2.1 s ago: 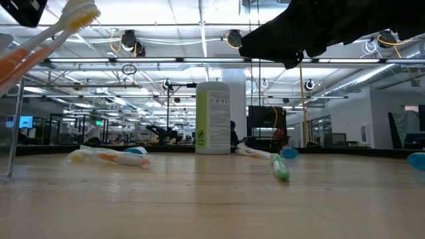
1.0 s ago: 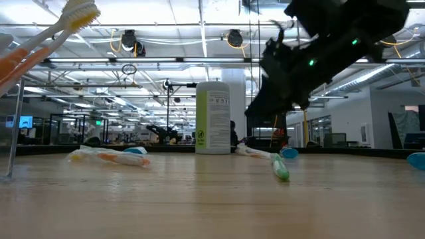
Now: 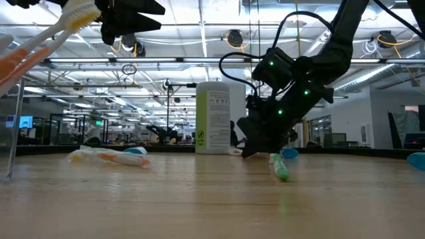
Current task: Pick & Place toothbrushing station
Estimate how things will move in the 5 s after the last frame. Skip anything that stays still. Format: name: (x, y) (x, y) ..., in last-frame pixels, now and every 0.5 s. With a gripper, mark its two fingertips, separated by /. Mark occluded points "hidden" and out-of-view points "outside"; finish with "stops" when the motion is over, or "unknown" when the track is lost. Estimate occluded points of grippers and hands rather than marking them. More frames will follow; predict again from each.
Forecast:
orange toothbrush in plastic wrapper: (252, 154) (246, 110) (239, 65) (278, 32) (287, 15) (279, 9) (280, 5) (284, 1) hidden hidden (274, 2)
robot's left gripper: (162, 25)/(165, 11) (162, 25)/(165, 11) (163, 22)/(165, 7) (167, 22)/(170, 7) outside outside outside outside outside outside outside
robot's right gripper: (265, 171)/(271, 168) (261, 164)/(262, 164) (240, 67)/(241, 68) (274, 35)/(273, 36) (270, 1)/(269, 3) outside outside outside outside outside outside

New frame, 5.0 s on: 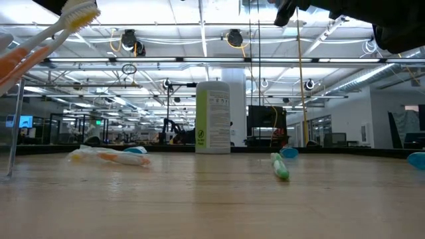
orange toothbrush in plastic wrapper: (274, 2) (259, 5) hidden hidden (4, 13) (8, 17) (7, 15) (3, 26) (4, 28) (4, 31) (9, 35)
robot's left gripper: outside outside outside outside outside outside outside (28, 7)/(25, 3) (42, 23)/(28, 3) (47, 16)/outside (54, 20)/outside
robot's right gripper: outside outside (256, 2)/(253, 9) (261, 6)/(258, 12) (260, 7)/(257, 13) (259, 9)/(257, 14) (257, 15)/(255, 20) stops

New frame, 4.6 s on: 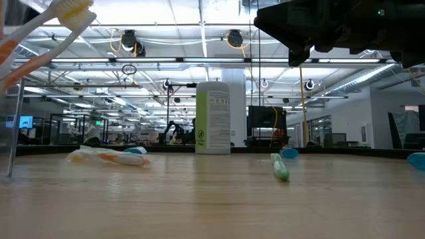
orange toothbrush in plastic wrapper: (4, 32) (11, 35) stops
wrapped orange toothbrush with yellow bristles: (109, 157) (109, 157) (109, 157) (109, 157) (108, 155) (113, 157) (112, 158) (112, 158) (112, 158) (109, 158) (98, 159)
robot's left gripper: (45, 19)/outside (56, 12)/outside outside (123, 5)/outside (129, 19)/(133, 2) (130, 25)/(135, 9) stops
robot's right gripper: (257, 18)/(255, 23) (257, 18)/(255, 23) (245, 15)/(244, 20) (160, 127)/(167, 127) (141, 162)/(156, 160) (142, 153)/(155, 151) (132, 127)/(147, 127) (133, 145)/(148, 144) (136, 166)/(151, 163) (144, 168)/(150, 166) (152, 157)/(153, 157)

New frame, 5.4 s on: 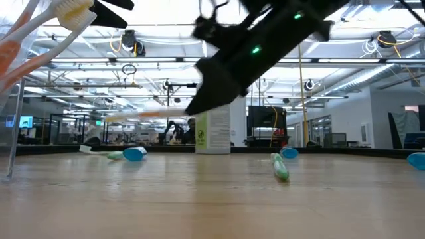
orange toothbrush in plastic wrapper: (13, 37) (13, 37) (13, 37) (13, 37) (13, 37) (13, 37) (13, 37) (10, 46) stops
wrapped orange toothbrush with yellow bristles: (154, 115) (216, 45) hidden hidden hidden hidden hidden hidden hidden (4, 8) (9, 14)
robot's left gripper: (129, 26)/(135, 8) (138, 25)/(146, 9) outside outside outside outside outside outside outside outside outside
robot's right gripper: (194, 109)/(195, 109) (239, 57)/(239, 58) outside outside outside outside outside/(249, 2) (251, 4)/(248, 11) (251, 5)/(248, 12) (250, 7)/(247, 14) (249, 11)/(246, 18)

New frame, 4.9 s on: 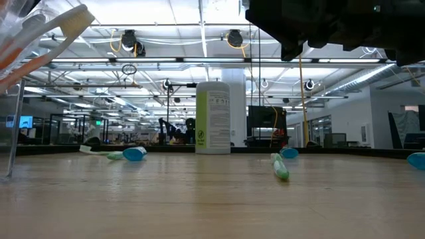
orange toothbrush in plastic wrapper: (9, 48) (9, 48) (11, 56) (14, 58) (17, 60) (20, 61) (20, 61) (20, 61) (20, 61) (20, 61) (13, 51)
wrapped orange toothbrush with yellow bristles: (8, 13) (12, 15) (15, 35) (12, 26) (10, 18) (8, 9) (13, 29) stops
robot's left gripper: outside outside (66, 19)/(60, 9) (61, 28)/(59, 25) (57, 14)/(49, 2) outside (79, 8)/outside (64, 6)/outside (44, 67)/(32, 58) (19, 105)/(1, 109) outside

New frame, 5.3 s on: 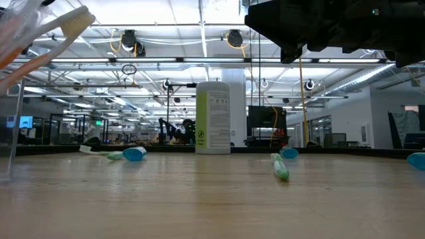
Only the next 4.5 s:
green and white toothbrush: (280, 167) (280, 167) (280, 167) (290, 167) (304, 167) (306, 155) (260, 94) (215, 33) (205, 21) (205, 20)
robot's left gripper: outside outside (81, 42)/(77, 29) (112, 32)/(106, 21) (133, 35)/(127, 22) (135, 39)/(129, 27) (138, 37)/(134, 22) (164, 22)/(165, 6) outside outside
robot's right gripper: (248, 15)/(246, 22) (250, 46)/(247, 51) (268, 131)/(273, 133) (280, 143)/(289, 146) (275, 157)/(285, 160) (276, 163)/(280, 163) (223, 107)/(223, 107) outside outside outside

